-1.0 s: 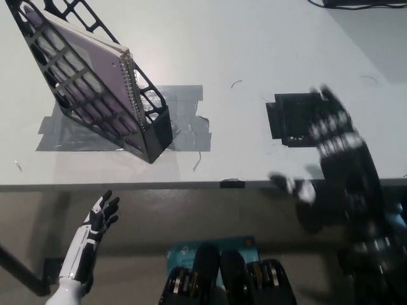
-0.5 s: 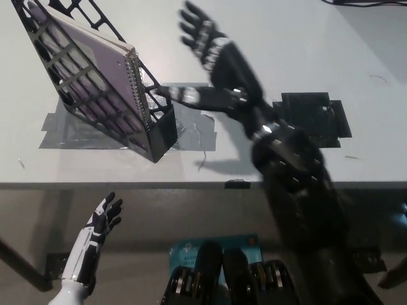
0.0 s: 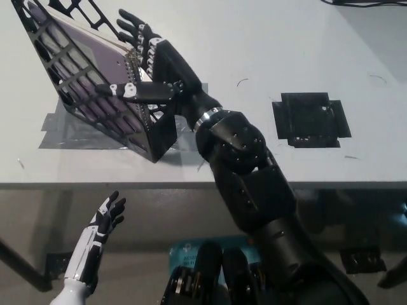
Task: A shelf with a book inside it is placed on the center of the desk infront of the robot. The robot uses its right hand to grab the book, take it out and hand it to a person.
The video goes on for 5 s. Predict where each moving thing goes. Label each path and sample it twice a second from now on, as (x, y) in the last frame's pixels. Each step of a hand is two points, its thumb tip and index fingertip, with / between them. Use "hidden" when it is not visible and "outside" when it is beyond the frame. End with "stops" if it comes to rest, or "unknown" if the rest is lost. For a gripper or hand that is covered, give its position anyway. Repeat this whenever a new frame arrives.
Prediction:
purple spiral notebook: (97, 80) (97, 80) (97, 80) (97, 80) (97, 80) (95, 81) (95, 81) (102, 68) (122, 38) (177, 14) (262, 2)
left robot hand: (116, 192)/(125, 199) (120, 192)/(127, 200) (120, 188)/(128, 196) (121, 187)/(129, 194) (122, 186)/(130, 193) (123, 182)/(131, 190) (123, 181)/(131, 188) (123, 180)/(131, 188) (123, 181)/(131, 189) (123, 184)/(131, 192) (122, 191)/(130, 199)
right robot hand: (96, 88)/(120, 11) (90, 97)/(114, 22) (84, 101)/(107, 30) (81, 101)/(103, 30) (82, 102)/(104, 32) (86, 102)/(108, 44) (90, 95)/(114, 54) (95, 66)/(123, 38) (135, 13)/(165, 7) (218, 0)/(243, 0) (308, 0)/(327, 0)

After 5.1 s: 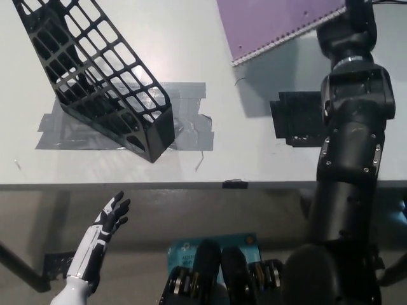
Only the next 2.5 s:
purple spiral notebook: (279, 0) (280, 35) (277, 30) hidden hidden hidden
left robot hand: (122, 193)/(130, 200) (121, 193)/(129, 201) (121, 193)/(129, 200) (121, 193)/(129, 201) (121, 197)/(129, 205) (120, 208)/(127, 216)
right robot hand: (326, 0)/(343, 0) (307, 10)/(320, 13) (309, 19)/(321, 5) (329, 49)/(345, 10) (344, 125)/(372, 78) (300, 253)/(318, 198)

